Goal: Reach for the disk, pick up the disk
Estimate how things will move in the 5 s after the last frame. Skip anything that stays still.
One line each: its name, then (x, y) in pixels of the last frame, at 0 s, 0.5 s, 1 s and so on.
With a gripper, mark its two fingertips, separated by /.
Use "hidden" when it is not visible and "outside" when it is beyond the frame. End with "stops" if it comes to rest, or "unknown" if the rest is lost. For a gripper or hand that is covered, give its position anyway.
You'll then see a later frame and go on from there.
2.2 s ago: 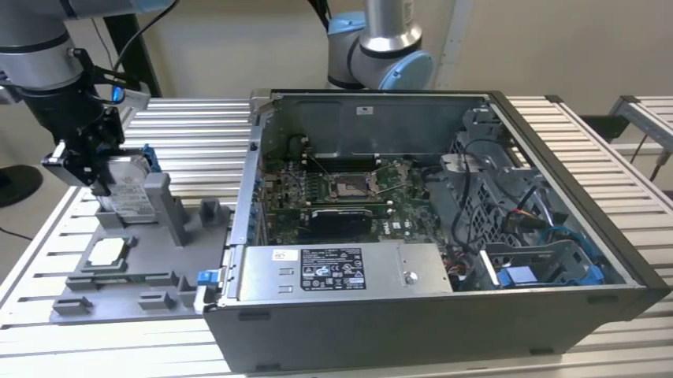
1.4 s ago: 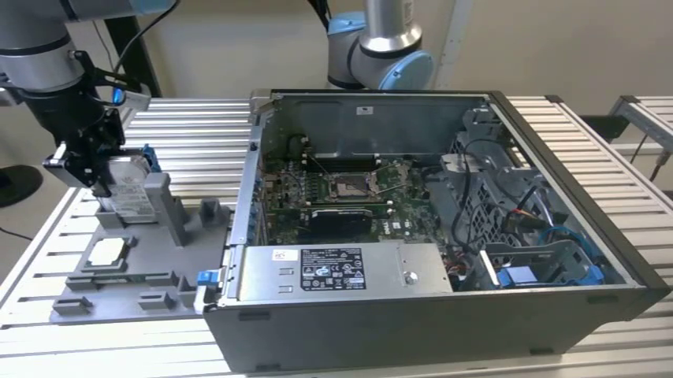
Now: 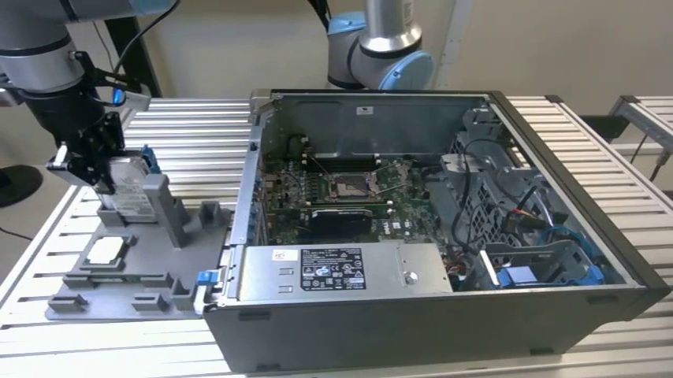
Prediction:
hard disk in blue caddy: (133, 186) (133, 186) (133, 186) (133, 186) (133, 186) (133, 186) (133, 186) (132, 184) (129, 180) (127, 175) (126, 171)
gripper: (116, 187)/(116, 187) (116, 187)/(116, 187) (117, 187)/(117, 187) (117, 187)/(117, 187) (117, 187)/(117, 187) (117, 187)/(117, 187) (117, 187)/(117, 187) (115, 185)/(115, 185) (112, 180)/(112, 180) (109, 175)/(109, 175) (108, 172)/(108, 172)

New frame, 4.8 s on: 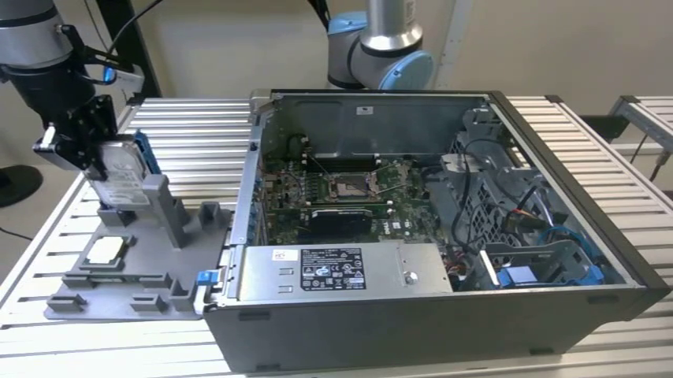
hard disk in blue caddy: (126, 172) (125, 169) (124, 166) (122, 162) (120, 158) (118, 155) (117, 151) (115, 148) (114, 145) (113, 142) (109, 134)
gripper: (108, 173)/(108, 173) (107, 171)/(107, 171) (104, 167)/(104, 167) (102, 163)/(102, 163) (101, 160)/(101, 160) (99, 158)/(99, 158) (97, 154)/(97, 154) (95, 150)/(95, 150) (93, 147)/(93, 147) (90, 142)/(90, 142) (86, 135)/(86, 135)

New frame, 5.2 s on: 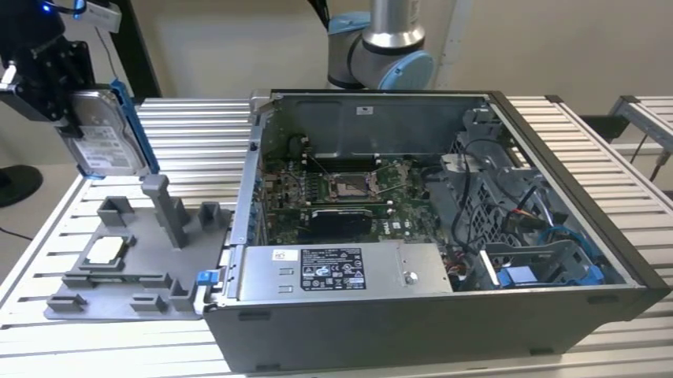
hard disk in blue caddy: (107, 131) (103, 124) (99, 116) (94, 107) (89, 97) (83, 85) (76, 72) (68, 59) (62, 47) (65, 45) (74, 44)
gripper: (84, 132)/(84, 132) (80, 125)/(80, 125) (76, 118)/(76, 118) (71, 110)/(71, 110) (64, 99)/(64, 99) (56, 85)/(56, 85) (48, 70)/(48, 70) (39, 55)/(39, 55) (31, 42)/(31, 42) (32, 42)/(32, 42) (45, 41)/(45, 41)

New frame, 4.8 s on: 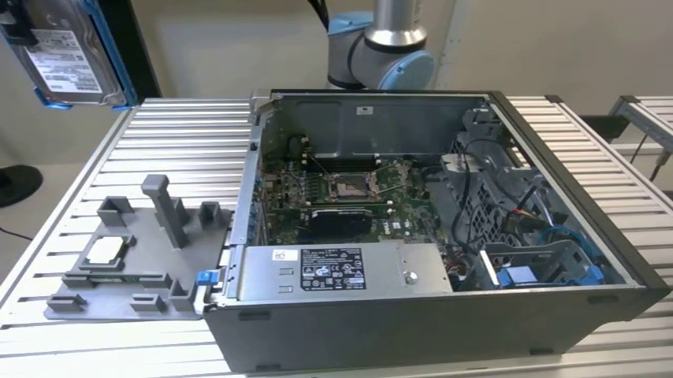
hard disk in blue caddy: (67, 44) (84, 44) (100, 44) (116, 44) (131, 44) (147, 45) (162, 45) (174, 45) (186, 45) (199, 45) (213, 45)
gripper: (38, 42)/(38, 42) (56, 41)/(56, 41) (74, 41)/(74, 41) (95, 41)/(95, 41) (112, 41)/(112, 41) (127, 41)/(127, 41) (141, 41)/(141, 41) (153, 41)/(153, 41) (167, 41)/(167, 41) (181, 41)/(181, 41) (196, 41)/(196, 41)

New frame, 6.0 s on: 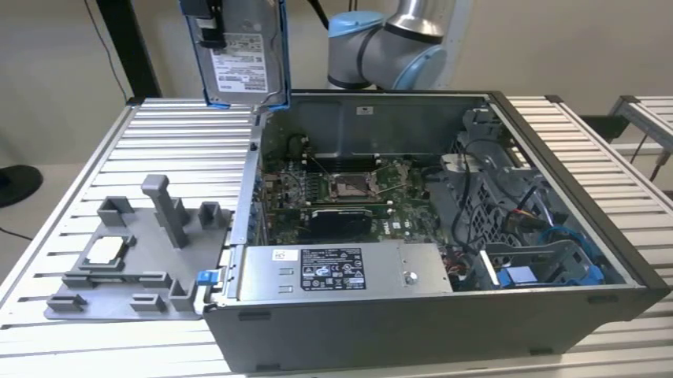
hard disk in blue caddy: (240, 45) (253, 45) (266, 46) (280, 46) (292, 46) (304, 46) (317, 46) (325, 46) (337, 47) (350, 47) (364, 47)
gripper: (225, 41)/(225, 41) (239, 41)/(239, 41) (253, 41)/(253, 41) (266, 41)/(266, 41) (278, 42)/(278, 42) (291, 42)/(291, 42) (302, 42)/(302, 42) (314, 42)/(314, 42) (325, 42)/(325, 42) (336, 42)/(336, 42) (350, 42)/(350, 42)

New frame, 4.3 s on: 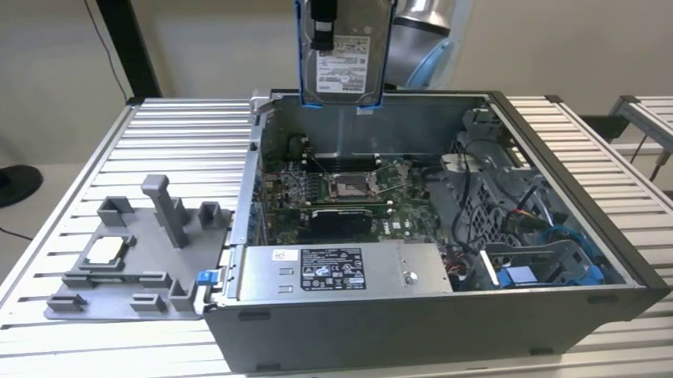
hard disk in blue caddy: (345, 47) (359, 47) (373, 47) (387, 47) (400, 47) (414, 47) (429, 48) (444, 48) (458, 48) (472, 48) (481, 48)
gripper: (332, 42)/(332, 42) (344, 42)/(344, 42) (358, 42)/(358, 42) (373, 42)/(373, 42) (387, 43)/(387, 43) (401, 43)/(401, 43) (416, 43)/(416, 43) (431, 43)/(431, 43) (446, 43)/(446, 43) (460, 44)/(460, 44) (473, 44)/(473, 44)

